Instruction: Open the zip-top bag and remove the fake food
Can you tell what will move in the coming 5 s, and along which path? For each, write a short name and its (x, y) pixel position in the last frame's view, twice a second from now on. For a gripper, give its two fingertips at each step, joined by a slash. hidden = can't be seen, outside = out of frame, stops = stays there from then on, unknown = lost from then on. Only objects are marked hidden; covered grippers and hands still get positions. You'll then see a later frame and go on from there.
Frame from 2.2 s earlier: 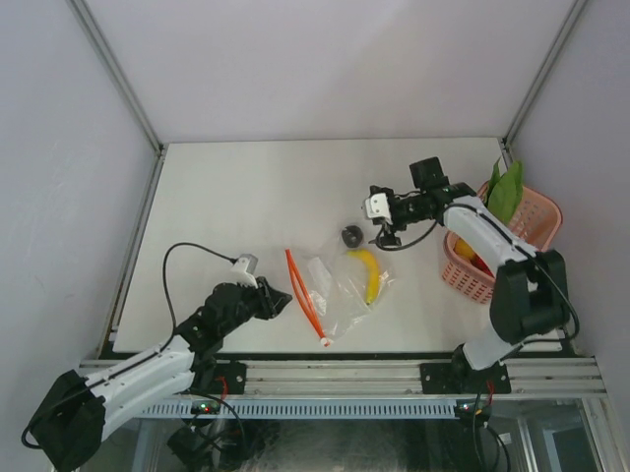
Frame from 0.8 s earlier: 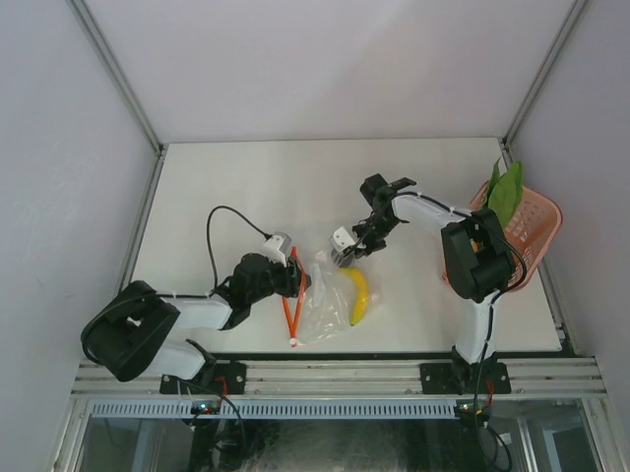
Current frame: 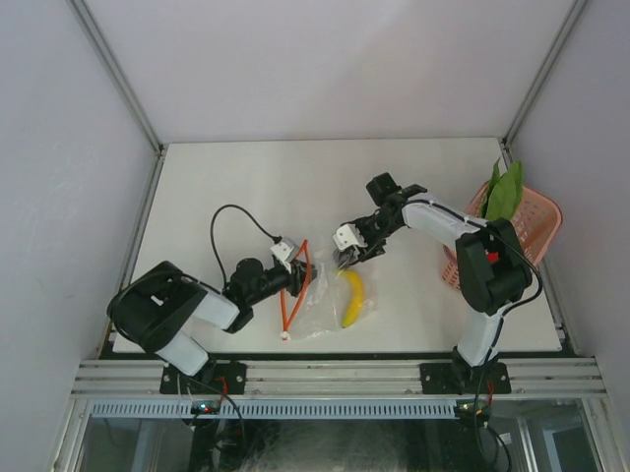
yellow banana: (354, 296) (351, 296) (352, 297) (355, 298) (350, 300) (342, 304) (335, 306) (336, 303) (340, 296) stops
dark round fruit: (344, 258) (336, 260) (334, 261) (334, 263) (329, 266) (324, 267) (318, 267) (313, 269) (294, 275) (279, 278) (275, 276)
robot's left gripper: (316, 266)/(320, 270) (305, 272)/(305, 272) (297, 266)/(298, 267) (306, 270)/(309, 273) (307, 269)/(317, 281) (308, 263)/(324, 282) (313, 257)/(327, 271) (304, 261)/(319, 273) (289, 266)/(305, 274) (269, 275)/(286, 277) (261, 272)/(279, 272)
robot's right gripper: (357, 258)/(348, 243) (349, 259)/(348, 259) (356, 261)/(350, 251) (347, 264)/(337, 247) (341, 265)/(340, 265) (336, 268)/(336, 268) (331, 271)/(331, 271) (336, 266)/(335, 266) (339, 262)/(339, 261) (341, 261)/(338, 256) (345, 257)/(337, 236)

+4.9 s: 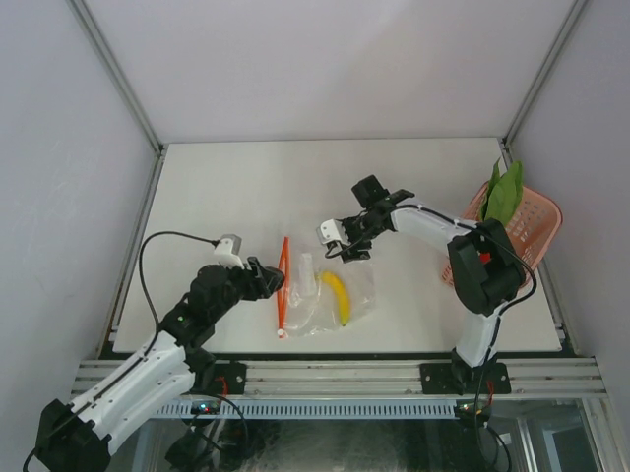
dark round fruit: (273, 278) (281, 269) (289, 260) (297, 256) (304, 252) (308, 252) (311, 253) (310, 252) (312, 249) (331, 237) (350, 224)
robot's left gripper: (262, 274)/(280, 274) (264, 266)/(280, 266) (280, 254)/(291, 254) (293, 251)/(296, 248) (302, 250)/(300, 242) (307, 252)/(303, 241) (311, 254)/(305, 241) (309, 252)/(303, 240) (308, 253)/(297, 235) (291, 250)/(290, 241) (279, 258)/(298, 258)
robot's right gripper: (344, 260)/(337, 242) (344, 252)/(335, 227) (344, 258)/(335, 230) (337, 265)/(330, 232) (321, 265)/(316, 229) (310, 266)/(309, 231) (303, 268)/(302, 236) (302, 263)/(301, 241) (304, 262)/(303, 240) (319, 257)/(318, 236) (344, 236)/(344, 216)

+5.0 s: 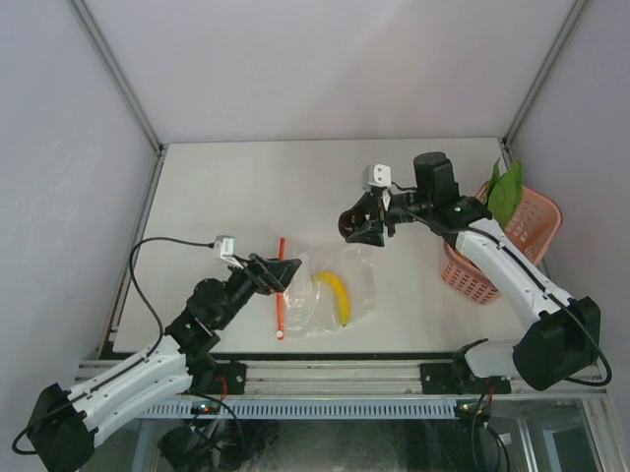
clear zip-top bag with orange zipper: (326, 289) (326, 289) (326, 289) (326, 289) (326, 289) (326, 289) (326, 289) (326, 289) (326, 289) (328, 289) (346, 292)
yellow banana: (339, 295) (339, 295) (339, 295) (339, 295) (339, 295) (339, 295) (339, 295) (339, 295) (339, 295) (341, 295) (358, 296)
dark round fruit: (351, 223) (377, 219) (419, 208) (460, 210) (484, 219) (490, 226) (467, 246) (467, 246) hidden (467, 246) (467, 246)
robot's left gripper: (278, 259)/(298, 259) (259, 247)/(282, 249) (248, 231)/(276, 238) (235, 237)/(265, 245) (233, 237)/(263, 245) (233, 236)/(263, 245) (233, 236)/(263, 246) (244, 244)/(256, 246) (255, 261)/(258, 261) (275, 269)/(278, 269) (301, 277)/(307, 281)
robot's right gripper: (346, 236)/(347, 216) (368, 233)/(371, 212) (409, 221)/(416, 200) (451, 217)/(467, 202) (474, 221)/(493, 213) (481, 223)/(507, 215) (478, 225)/(511, 216) (430, 234)/(453, 207) (356, 269)/(361, 243) (350, 275)/(357, 263) (354, 270)/(356, 267)

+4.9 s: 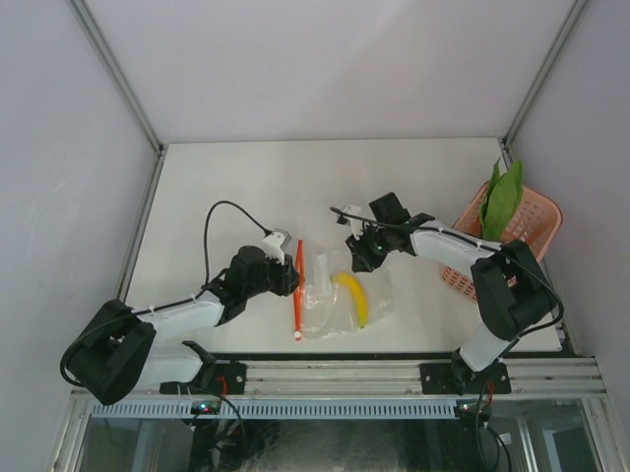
clear zip-top bag with orange zipper: (344, 291) (355, 299) (356, 302) (359, 304) (356, 301) (355, 296) (352, 293) (344, 295) (344, 294) (344, 291) (344, 286)
yellow banana: (355, 296) (369, 293) (375, 292) (378, 293) (374, 297) (367, 296) (355, 294) (344, 292) (339, 285) (342, 283) (339, 280)
robot's left gripper: (298, 276)/(304, 279) (317, 284)/(323, 292) (323, 289)/(331, 306) (326, 281)/(338, 302) (334, 277)/(346, 296) (341, 287)/(342, 289) (327, 285)/(327, 285) (311, 292)/(312, 292) (313, 285)/(313, 285) (313, 281)/(313, 281) (314, 279)/(314, 279)
robot's right gripper: (353, 269)/(356, 266) (359, 270)/(361, 268) (370, 279)/(373, 267) (368, 288)/(370, 281) (364, 288)/(365, 284) (364, 288)/(365, 282) (374, 280)/(376, 274) (375, 277)/(378, 271) (369, 276)/(372, 269) (380, 304)/(374, 276) (381, 294)/(376, 282)

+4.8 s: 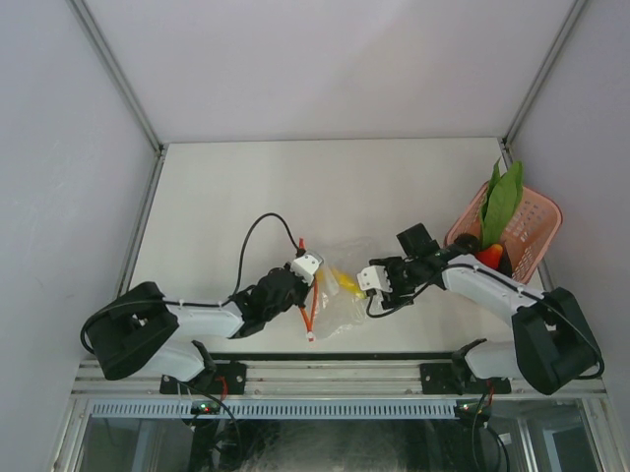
clear zip-top bag with orange zipper: (345, 288) (342, 281) (340, 275) (339, 267) (344, 256) (354, 249) stops
yellow banana: (342, 280) (334, 278) (326, 276) (316, 275) (299, 277) (279, 266) (271, 257) (290, 254) (311, 259) (332, 264) (342, 264)
robot's left gripper: (313, 279)/(314, 279) (317, 276)/(318, 276) (307, 279)/(308, 279) (288, 281)/(289, 281) (273, 288)/(274, 288) (253, 282)/(254, 282) (246, 276)/(247, 276) (265, 265)/(266, 266) (289, 262)/(289, 262) (304, 262)/(304, 262) (313, 265)/(313, 266)
robot's right gripper: (385, 301)/(377, 278) (372, 287)/(371, 287) (376, 273)/(376, 272) (385, 261)/(385, 261) (395, 246)/(395, 246) (398, 249)/(400, 243) (389, 257)/(397, 236) (379, 253)/(388, 231) (373, 259)/(380, 236) (365, 265)/(370, 248) (355, 273)/(361, 257)

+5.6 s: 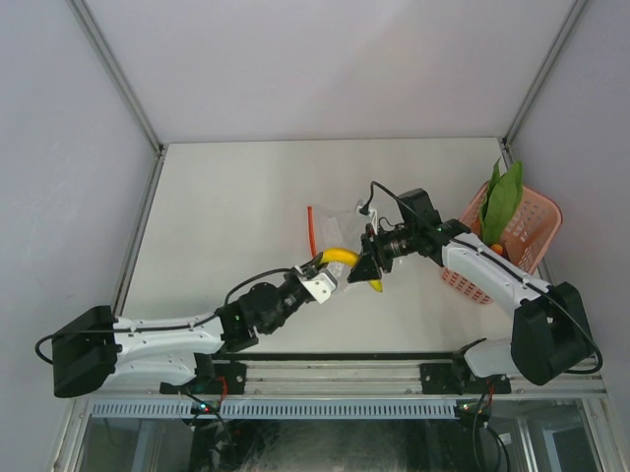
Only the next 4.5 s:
yellow banana: (352, 263) (353, 261) (372, 240) (423, 209) (475, 199) (506, 203) (511, 212) (494, 248) (491, 255) (491, 255)
robot's left gripper: (326, 258)/(326, 258) (314, 246)/(336, 268) (296, 253)/(325, 275) (285, 266)/(314, 281) (278, 275)/(306, 289) (274, 278)/(301, 290) (275, 279)/(301, 292) (276, 279)/(301, 292) (278, 277)/(302, 289) (273, 266)/(294, 272)
robot's right gripper: (348, 279)/(350, 272) (350, 275)/(353, 270) (369, 257)/(372, 250) (423, 225)/(431, 217) (470, 210)/(481, 207) (499, 214)/(511, 214) (506, 219)/(517, 220) (507, 221)/(525, 224) (505, 221)/(524, 222) (485, 220)/(503, 216)

